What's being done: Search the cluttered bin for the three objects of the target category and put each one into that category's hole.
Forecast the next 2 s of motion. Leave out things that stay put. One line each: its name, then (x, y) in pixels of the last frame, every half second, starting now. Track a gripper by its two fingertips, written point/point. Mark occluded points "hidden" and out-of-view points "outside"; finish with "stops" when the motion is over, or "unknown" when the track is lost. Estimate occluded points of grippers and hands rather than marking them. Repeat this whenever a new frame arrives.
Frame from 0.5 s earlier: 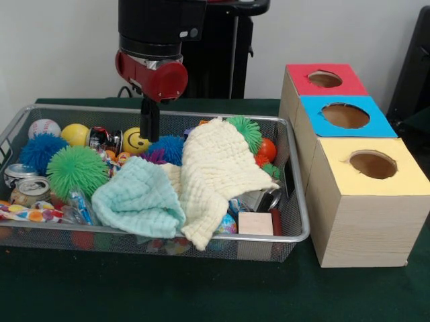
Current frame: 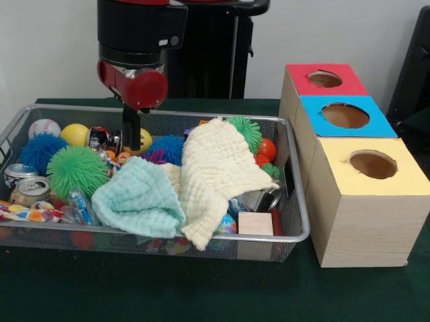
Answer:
gripper: (125, 146)/(125, 146) (146, 149)/(146, 149) (206, 153)/(198, 148) (224, 157)/(203, 146) (210, 161)/(191, 149)

